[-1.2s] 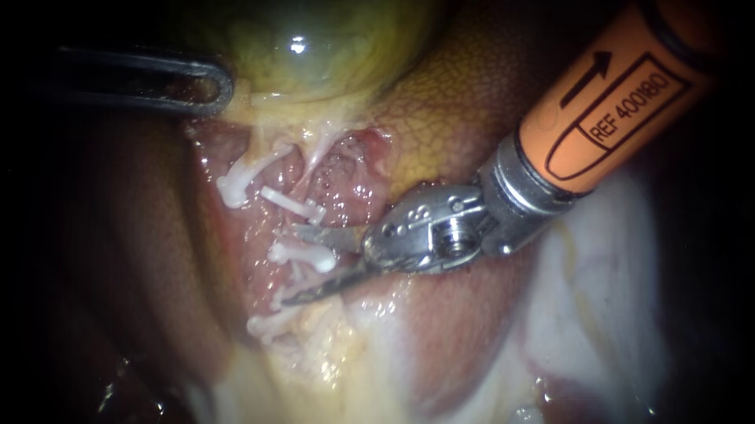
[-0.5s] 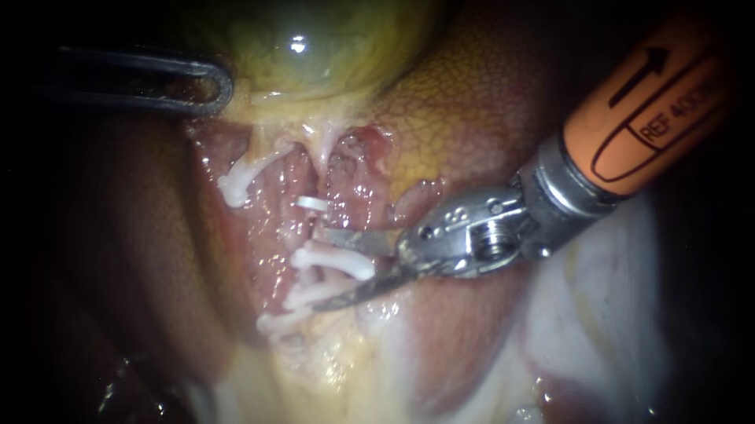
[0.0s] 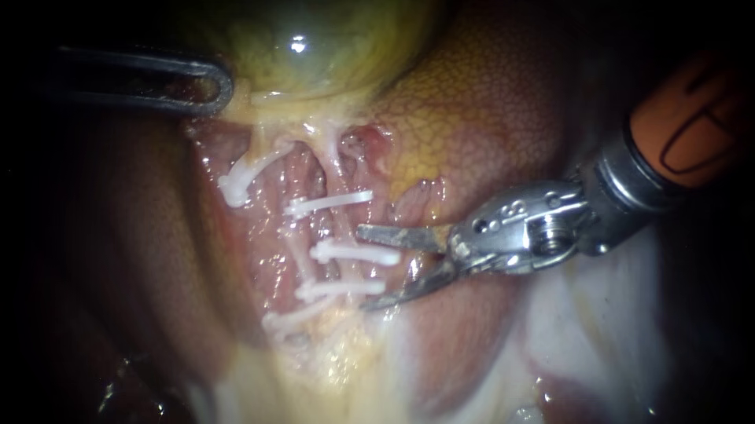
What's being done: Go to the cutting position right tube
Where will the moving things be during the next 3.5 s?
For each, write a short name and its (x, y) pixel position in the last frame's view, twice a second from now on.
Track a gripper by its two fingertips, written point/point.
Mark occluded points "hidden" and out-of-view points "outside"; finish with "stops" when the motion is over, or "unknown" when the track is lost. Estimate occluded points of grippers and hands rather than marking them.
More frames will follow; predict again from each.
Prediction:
right gripper: (357, 231)/(361, 307) (370, 205)/(368, 265) (355, 214)/(346, 252) (307, 223)/(317, 263) (276, 219)/(302, 262) (256, 220)/(294, 268) (242, 222)/(286, 274) (239, 224)/(283, 279)

